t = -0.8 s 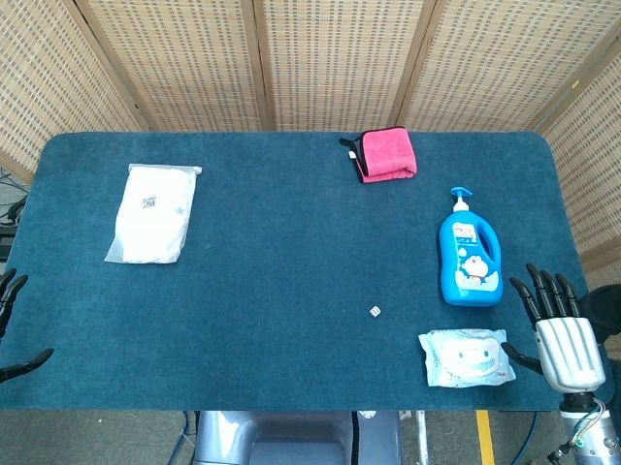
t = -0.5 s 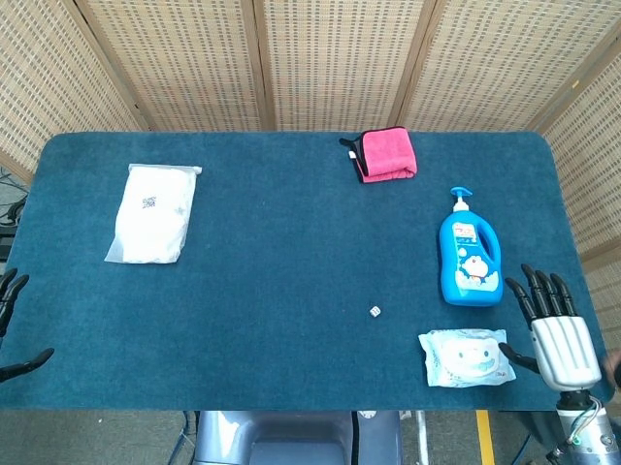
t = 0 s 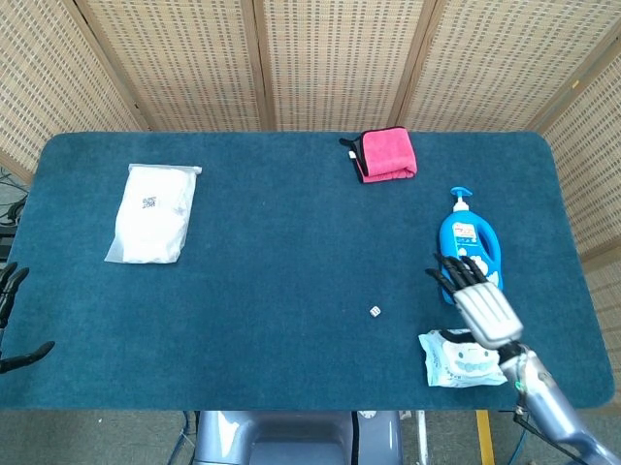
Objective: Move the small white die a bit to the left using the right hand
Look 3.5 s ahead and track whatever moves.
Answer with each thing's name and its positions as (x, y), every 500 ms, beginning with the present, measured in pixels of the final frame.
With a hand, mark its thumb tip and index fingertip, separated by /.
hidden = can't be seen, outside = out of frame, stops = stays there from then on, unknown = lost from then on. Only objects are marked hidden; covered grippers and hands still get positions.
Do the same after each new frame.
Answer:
small white die: (375, 311) (375, 311) (375, 311) (375, 311) (375, 311) (369, 310) (361, 272) (314, 290)
right robot hand: (441, 331)/(427, 270) (394, 318)/(386, 294) (375, 324)/(368, 304) (376, 319)/(370, 306) (376, 317)/(372, 306) (371, 315)/(367, 304) (362, 278)/(359, 266) (367, 275)/(353, 203)

